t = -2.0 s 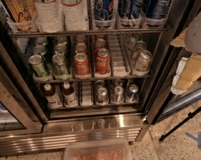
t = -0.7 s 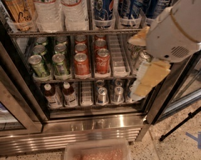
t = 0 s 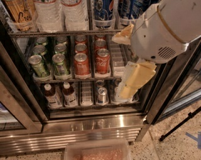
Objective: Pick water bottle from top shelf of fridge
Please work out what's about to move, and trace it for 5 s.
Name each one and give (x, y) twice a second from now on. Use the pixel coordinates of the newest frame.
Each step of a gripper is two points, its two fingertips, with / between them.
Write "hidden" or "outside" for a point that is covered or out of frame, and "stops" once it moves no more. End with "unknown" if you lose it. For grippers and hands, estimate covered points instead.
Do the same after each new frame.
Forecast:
robot gripper with yellow fingers: (118, 99)/(112, 39) (112, 101)/(113, 42) (104, 104)/(114, 52) (91, 96)/(111, 47) (88, 93)/(111, 46) (82, 89)/(111, 44) (86, 78)/(122, 42) (97, 67)/(139, 37) (99, 63)/(144, 36) (92, 63)/(139, 36) (74, 63)/(124, 34)

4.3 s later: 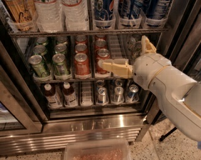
robot gripper with yellow fingers: (99, 63)/(144, 37) (80, 63)/(129, 34) (62, 62)/(115, 32) (48, 61)/(103, 29) (44, 56)/(98, 26) (44, 52)/(97, 23) (52, 50)/(104, 23) (57, 49)/(109, 23) (56, 42)/(108, 17) (60, 33)/(103, 12) (74, 24)/(88, 15)

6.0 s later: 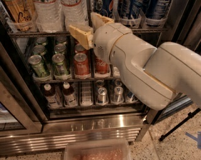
robot gripper with yellow fingers: (68, 26)/(92, 13) (64, 24)/(90, 11) (62, 25)/(89, 11) (62, 24)/(88, 10) (61, 18)/(87, 4) (57, 14)/(84, 1) (57, 16)/(84, 1) (59, 14)/(84, 2) (61, 12)/(84, 2) stops

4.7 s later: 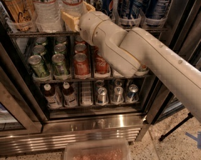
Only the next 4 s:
clear plastic water bottle: (74, 13) (74, 12) (71, 9) (66, 7) (62, 8) (61, 13) (61, 19) (70, 25) (79, 29)
robot gripper with yellow fingers: (61, 12)/(84, 2) (60, 10)/(83, 2) (57, 4)/(80, 0) (51, 0)/(75, 0) (47, 2)/(73, 0) (45, 15)/(71, 3) (49, 31)/(74, 14) (59, 41)/(84, 25) (68, 48)/(93, 32)

